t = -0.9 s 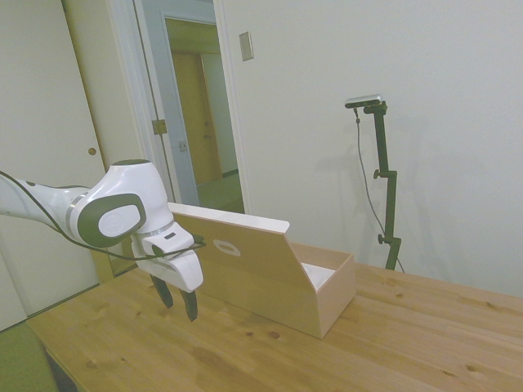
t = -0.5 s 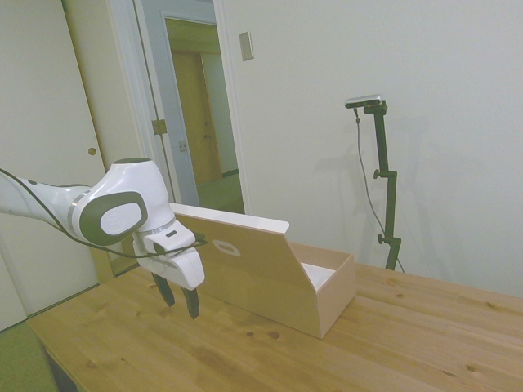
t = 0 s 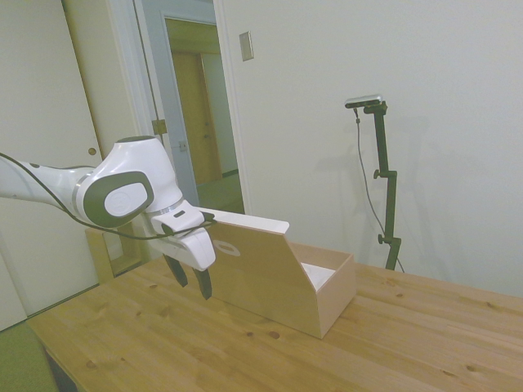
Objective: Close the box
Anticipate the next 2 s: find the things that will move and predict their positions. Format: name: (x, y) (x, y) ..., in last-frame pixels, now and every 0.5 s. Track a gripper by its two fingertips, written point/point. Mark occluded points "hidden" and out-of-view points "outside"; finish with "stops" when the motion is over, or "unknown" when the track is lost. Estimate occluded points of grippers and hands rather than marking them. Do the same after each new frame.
brown cardboard box with hinged lid: (265, 268) (265, 268) (271, 266) (276, 271) (277, 281)
gripper: (208, 297)/(187, 286) (230, 273)/(208, 261) (264, 252)/(243, 243) (243, 260)/(222, 248) (230, 276)/(208, 263)

